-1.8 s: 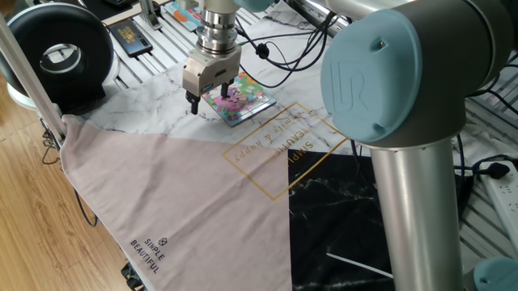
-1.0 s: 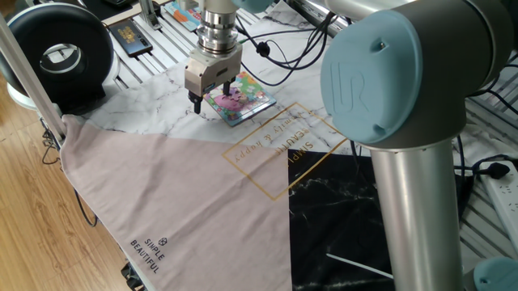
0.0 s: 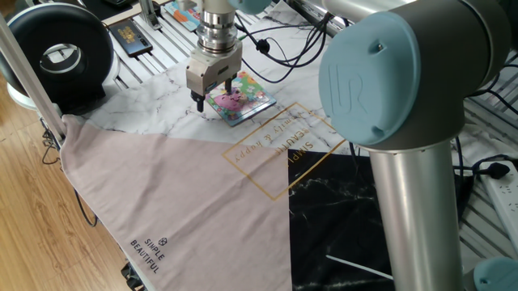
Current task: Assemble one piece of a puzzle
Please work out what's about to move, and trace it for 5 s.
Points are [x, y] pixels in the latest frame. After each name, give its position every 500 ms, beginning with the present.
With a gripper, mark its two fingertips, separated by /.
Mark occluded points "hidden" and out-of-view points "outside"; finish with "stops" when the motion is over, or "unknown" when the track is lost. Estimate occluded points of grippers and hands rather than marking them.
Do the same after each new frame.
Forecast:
gripper: [203, 108]/[226, 93] [205, 107]/[228, 91] [205, 109]/[229, 95] [215, 113]/[238, 97] [218, 112]/[240, 96] [216, 112]/[238, 96] [213, 112]/[236, 97] [210, 113]/[233, 99] [210, 112]/[233, 98] [209, 112]/[232, 97] [198, 107]/[220, 93]

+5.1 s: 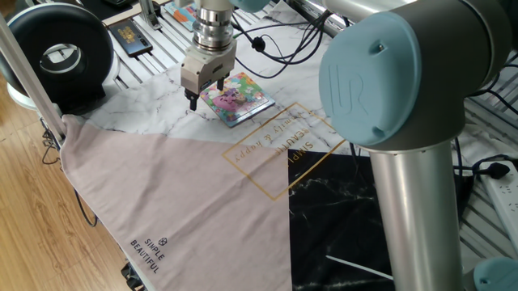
gripper: [195, 106]/[217, 91] [195, 107]/[216, 91] [196, 108]/[217, 93] [197, 109]/[219, 94] [198, 109]/[220, 95] [199, 110]/[221, 95] [202, 111]/[225, 97] [215, 115]/[237, 101] stops

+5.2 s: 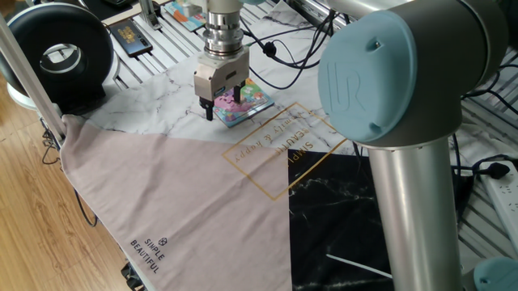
gripper: [212, 117]/[235, 103] [210, 116]/[233, 102] [212, 116]/[234, 102] [206, 115]/[229, 102] [203, 117]/[227, 104] [204, 117]/[228, 105] [204, 117]/[228, 105] [202, 117]/[226, 104] [199, 116]/[223, 103] [195, 115]/[219, 102] [196, 112]/[220, 98]

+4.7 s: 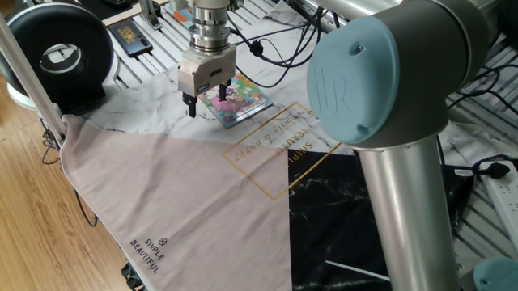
gripper: [195, 114]/[220, 101] [196, 109]/[219, 94] [194, 104]/[216, 88] [193, 104]/[214, 87] [194, 105]/[215, 89] [194, 106]/[216, 91] [195, 107]/[217, 91] [196, 107]/[218, 91] [202, 106]/[223, 90] [207, 107]/[227, 90] [207, 108]/[228, 92]

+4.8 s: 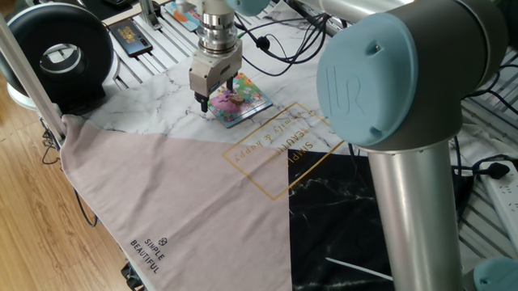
gripper: [207, 108]/[228, 91] [207, 109]/[228, 92] [205, 107]/[227, 91] [197, 108]/[220, 93] stops

